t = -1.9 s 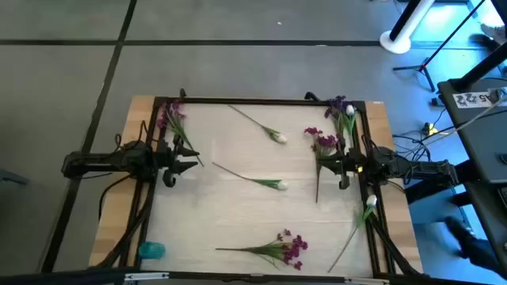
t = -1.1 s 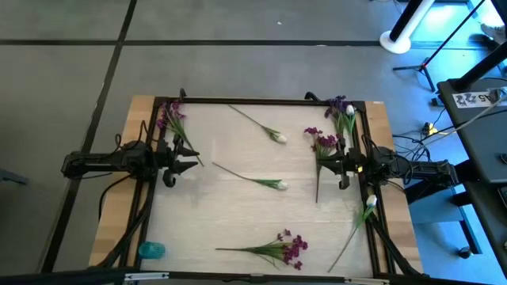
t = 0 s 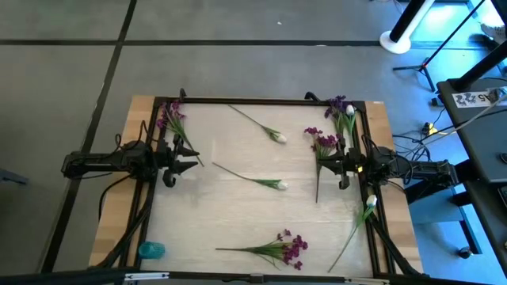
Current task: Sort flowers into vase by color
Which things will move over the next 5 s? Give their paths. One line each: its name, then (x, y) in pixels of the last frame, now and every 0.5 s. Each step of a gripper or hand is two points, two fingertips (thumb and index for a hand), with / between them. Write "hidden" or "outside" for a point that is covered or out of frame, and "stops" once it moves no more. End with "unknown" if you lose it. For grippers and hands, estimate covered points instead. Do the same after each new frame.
robot's left gripper: (199, 155)/(197, 163) (199, 155)/(197, 163) (187, 141)/(184, 147) (152, 133)/(144, 143) (212, 116)/(211, 125) (263, 144)/(265, 152) (216, 135)/(223, 138) (170, 116)/(179, 114) (163, 121)/(171, 119) (170, 123)/(177, 119) (178, 136)/(184, 131)

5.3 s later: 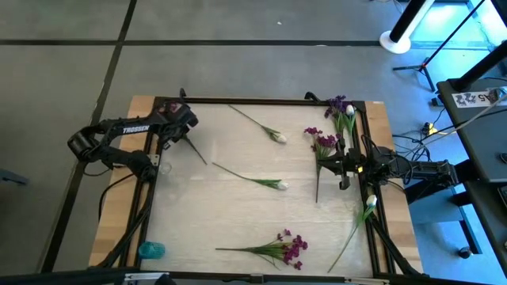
purple flower bunch: (178, 127) (182, 105) (183, 95) (179, 132) (167, 146) (143, 180) (120, 240) (102, 255) (116, 255) (119, 253) (122, 252)
teal vase: (151, 250) (151, 250) (151, 250) (151, 250) (151, 250) (151, 250) (151, 250) (151, 250) (151, 249) (155, 245) (159, 242)
robot's left gripper: (182, 133)/(184, 131) (209, 96)/(209, 96) (182, 114)/(182, 114) (184, 153)/(184, 154) (167, 169)/(167, 169) (160, 195)/(160, 195) (100, 256)/(100, 256) (107, 255)/(107, 255) (117, 251)/(116, 252) (127, 252)/(127, 252) (134, 249)/(133, 249)
robot's right gripper: (318, 163)/(318, 161) (318, 163)/(318, 161) (337, 127)/(337, 126) (330, 117)/(330, 117) (287, 145)/(287, 143) (271, 164)/(272, 162) (269, 154)/(269, 153) (272, 150)/(273, 149) stops

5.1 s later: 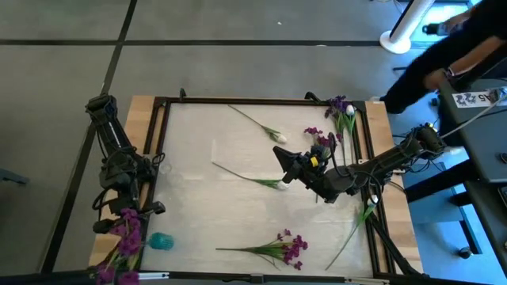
purple flower bunch: (123, 252) (147, 234) (162, 219) (168, 229) (170, 236) stops
purple flower bunch: (275, 249) (275, 249) (275, 249) (275, 249) (275, 249) (275, 249) (275, 249) (275, 250) (271, 240) (260, 186) (249, 131)
teal vase: (160, 241) (173, 235) (177, 234) stops
passerby's left hand: (425, 79)/(426, 86) (383, 63)/(383, 71) (303, 34)/(301, 42) (293, 31)/(294, 39) (285, 32)/(287, 38) (268, 43)/(271, 50) (218, 50)/(222, 56) (148, 41)/(155, 46) (86, 7)/(98, 10) outside outside
robot's left gripper: (136, 248)/(135, 248) (157, 235)/(156, 236) (168, 226)/(167, 226) (172, 227)/(164, 232) (174, 215)/(167, 222) (164, 206)/(158, 211) (165, 156)/(163, 160) (170, 143)/(168, 146) (171, 139)/(169, 145) (170, 129)/(169, 137) (173, 125)/(173, 132)
robot's right gripper: (274, 148)/(274, 148) (273, 150)/(273, 149) (270, 153)/(271, 152) (269, 154)/(273, 152) (268, 157)/(275, 153) (261, 168)/(270, 161) (262, 227)/(265, 216) (273, 255)/(273, 244) (272, 245)/(271, 242) (269, 186)/(269, 186) (253, 120)/(253, 120)

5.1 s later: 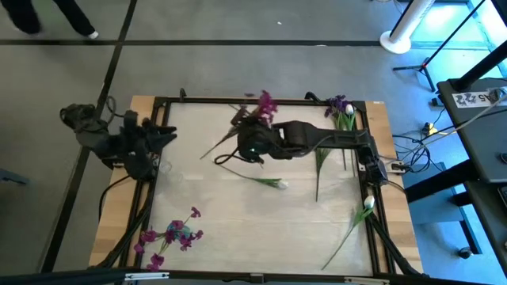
purple flower bunch: (246, 120) (219, 129) (219, 131) (219, 135) (201, 100) (212, 97) (224, 101) (223, 108) (223, 114) (215, 122) (176, 139)
robot's left gripper: (177, 129)/(178, 136) (202, 142)/(203, 148) (219, 146)/(220, 152) (217, 148)/(217, 148) (203, 115)/(203, 115) (215, 118)/(215, 118) (230, 120)/(230, 122) (221, 124)/(221, 133) (234, 136)/(234, 143) (228, 139)/(228, 140) (182, 160)/(182, 161)
robot's right gripper: (245, 118)/(245, 118) (216, 131)/(215, 131) (215, 134)/(214, 134) (219, 145)/(210, 139) (225, 153)/(221, 132) (217, 114)/(220, 101) (209, 118)/(210, 112) (213, 119)/(213, 119) (219, 129)/(220, 127) (225, 133)/(226, 118) (236, 147)/(238, 125)

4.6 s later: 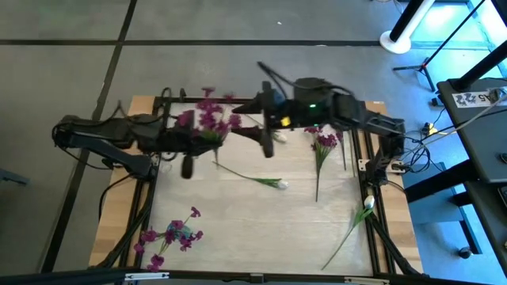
purple flower bunch: (170, 237) (170, 237) (170, 237) (172, 238) (174, 236) (180, 224) (185, 212) (189, 205) (193, 204) (191, 206) (193, 209)
purple flower bunch: (212, 123) (167, 142) (150, 174) (150, 187) (152, 194) (160, 192) (172, 189) (182, 187) (183, 187) (184, 189) (195, 199)
teal vase: (179, 233) (179, 233) (179, 233) (180, 233) (181, 232) (185, 222) (194, 212) (199, 207) (201, 207) stops
robot's left gripper: (221, 143)/(221, 144) (176, 168)/(176, 169) (159, 196)/(159, 197) (159, 215)/(159, 216) (168, 215)/(168, 216) (176, 208)/(176, 209) (190, 201)/(190, 201) (200, 199)/(200, 199) (199, 197)/(199, 197) (200, 196)/(199, 201) (201, 195)/(198, 205)
robot's right gripper: (231, 131)/(232, 113) (233, 149)/(236, 127) (232, 157)/(244, 139) (237, 160)/(250, 145) stops

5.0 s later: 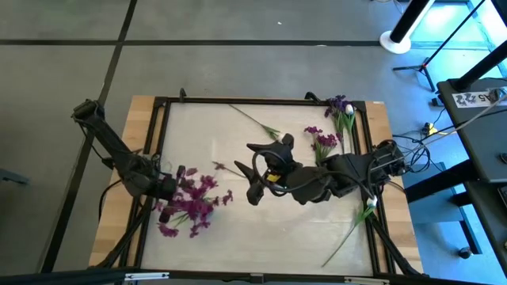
purple flower bunch: (321, 153) (321, 153) (321, 153) (321, 153) (321, 153) (318, 152) (272, 115) (232, 108) (216, 106) (213, 107) (207, 106)
robot's left gripper: (201, 195)/(198, 205) (195, 190)/(192, 201) (185, 186)/(183, 196) (175, 176)/(173, 184) (173, 189)/(173, 195) (175, 180)/(178, 185) (178, 157)/(182, 163) (195, 133)/(197, 143) (209, 127)/(209, 139) (218, 126)/(217, 137) (216, 130)/(216, 131)
robot's right gripper: (235, 161)/(247, 145) (240, 166)/(252, 152) (264, 168)/(277, 158) (294, 155)/(308, 151) (314, 157)/(326, 153) (313, 154)/(317, 153) (270, 120)/(271, 120) (227, 123)/(227, 123) (207, 120)/(207, 119) stops

